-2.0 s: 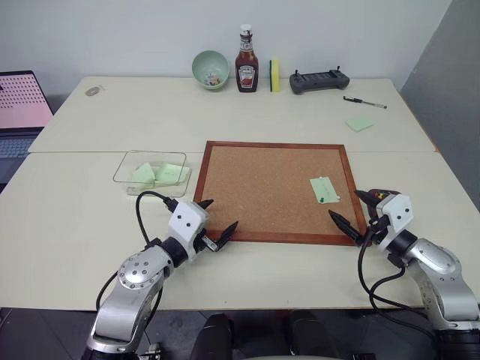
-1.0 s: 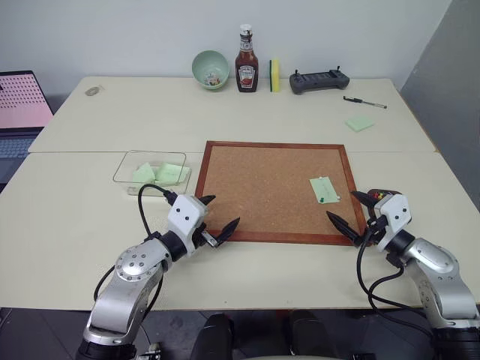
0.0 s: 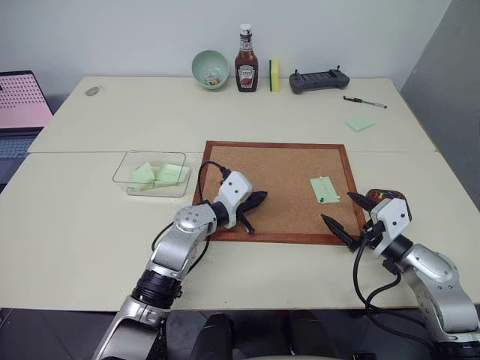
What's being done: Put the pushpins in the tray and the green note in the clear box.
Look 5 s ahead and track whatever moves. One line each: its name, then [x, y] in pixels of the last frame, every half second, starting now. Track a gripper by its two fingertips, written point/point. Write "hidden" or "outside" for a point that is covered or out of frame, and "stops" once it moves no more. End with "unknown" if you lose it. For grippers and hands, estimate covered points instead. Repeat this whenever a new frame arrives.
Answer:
clear pushpin: [321, 178] [321, 178] [321, 178] [320, 178] [319, 178] [319, 175] [333, 178] [366, 192] [392, 205] hidden hidden
left gripper: [267, 192]/[268, 193] [268, 199]/[269, 202] [269, 203]/[269, 205] [269, 203]/[269, 206] [269, 204]/[269, 206] stops
right gripper: [321, 214]/[347, 193] [319, 191]/[345, 174] [318, 179]/[340, 167] [318, 178]/[330, 171] [317, 178]/[320, 175] [317, 175]/[320, 173] [331, 179]/[333, 176] [364, 193]/[366, 191] [391, 206]/[391, 203] [371, 204]/[378, 197] [352, 202]/[364, 190]

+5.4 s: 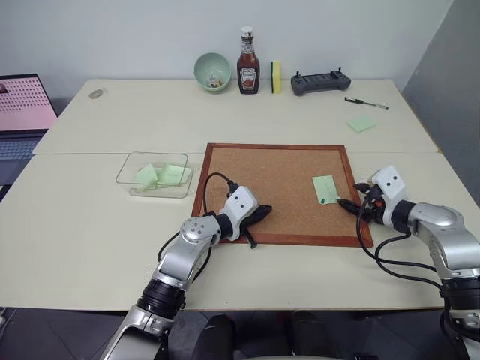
green paper note: [325, 189] [325, 189] [323, 187] [327, 187] [327, 187] [327, 187] [327, 187] [327, 187] [325, 187] [317, 176] [307, 176]
white pushpin: [338, 198] [337, 198] [336, 189] [347, 180] [390, 202] [391, 208] hidden hidden hidden hidden hidden
green pushpin: [322, 200] [322, 200] [322, 200] [323, 201] [323, 201] [323, 201] [323, 201] [323, 201] [321, 200] [319, 189] [314, 187]
right gripper: [337, 200]/[353, 185] [336, 199]/[338, 196] [335, 190]/[336, 187] [347, 181]/[347, 178] [392, 206]/[393, 203] [394, 214]/[404, 201] [341, 212]/[353, 195] [321, 206]/[332, 193] [319, 202]/[322, 197] [317, 190]/[318, 187] [312, 188]/[313, 186]

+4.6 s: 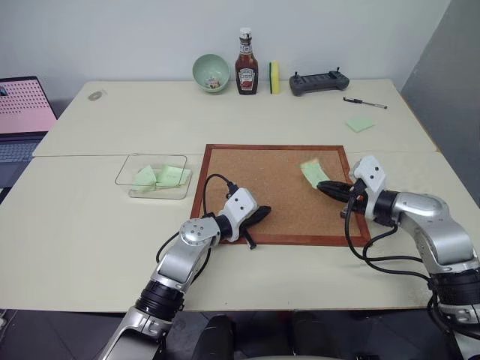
green paper note: [315, 173] [305, 176] [301, 176] [296, 175] [295, 181] [293, 184] [294, 183] [300, 180] [305, 180] stops
green pushpin: [318, 186] [313, 187] [310, 186] [308, 184] [307, 184] [306, 182] [306, 175] [309, 166] [311, 163] [309, 163] [303, 165]
left gripper: [270, 206]/[271, 209] [270, 205]/[274, 211] [274, 186]/[288, 195] [287, 175]/[308, 179] [295, 169]/[311, 168] [295, 169]/[299, 170] [291, 168]/[294, 170] [284, 174]/[287, 175] [285, 175]/[286, 177] [289, 170]/[291, 172] [315, 171]/[318, 174]
right gripper: [317, 187]/[317, 184] [311, 188]/[312, 186] [308, 187]/[309, 185] [307, 185]/[307, 182] [305, 184]/[306, 182] [305, 183]/[305, 180] [304, 176]/[305, 174] [308, 167]/[309, 164] [309, 164]/[311, 161] [308, 164]/[309, 161] [301, 166]/[303, 163]

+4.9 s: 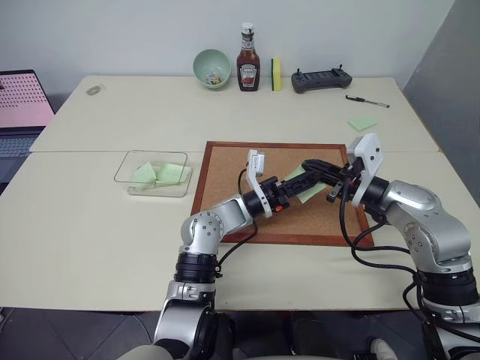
green paper note: [305, 183] [305, 181] [299, 184] [296, 184] [299, 178] [320, 160] [319, 162] [317, 162] [314, 163] [310, 166] [301, 171]
green pushpin: [303, 165] [302, 167] [300, 169] [296, 169] [297, 163] [307, 144] [307, 146] [307, 147] [307, 147] [308, 150] [309, 154]
left gripper: [315, 171]/[318, 174] [313, 172]/[316, 175] [309, 173]/[311, 176] [305, 172]/[307, 175] [301, 174]/[304, 176] [297, 184]/[306, 186] [298, 178]/[315, 184] [305, 171]/[317, 175] [311, 163]/[318, 166] [310, 162]/[314, 164] [304, 167]/[306, 169]
right gripper: [301, 166]/[303, 163] [301, 168]/[302, 165] [299, 170]/[300, 167] [295, 169]/[296, 166] [295, 163]/[297, 160] [306, 145]/[307, 142] [305, 146]/[307, 143] [305, 147]/[307, 144] [305, 148]/[307, 145] [306, 150]/[308, 147] [309, 155]/[309, 152]

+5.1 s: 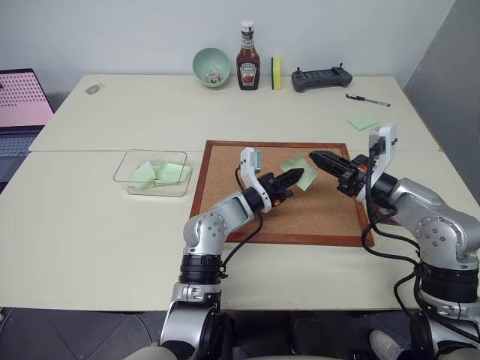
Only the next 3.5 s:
green paper note: [299, 172] [299, 174] [299, 187] [298, 187] [293, 183] [177, 157] [145, 167] [147, 173]
green pushpin: [310, 155] [330, 145] [385, 193] [385, 200] [385, 200] hidden hidden hidden
left gripper: [302, 168]/[305, 169] [301, 170]/[304, 172] [301, 182]/[303, 184] [299, 182]/[301, 184] [295, 178]/[297, 179] [179, 151]/[181, 151] [143, 154]/[147, 154] [132, 148]/[171, 142]
right gripper: [309, 156]/[310, 153] [329, 146]/[329, 142] [385, 194]/[386, 191] [383, 202]/[386, 197] [377, 200]/[397, 173] [284, 193]/[295, 161] [259, 200]/[267, 166] [262, 197]/[271, 165]

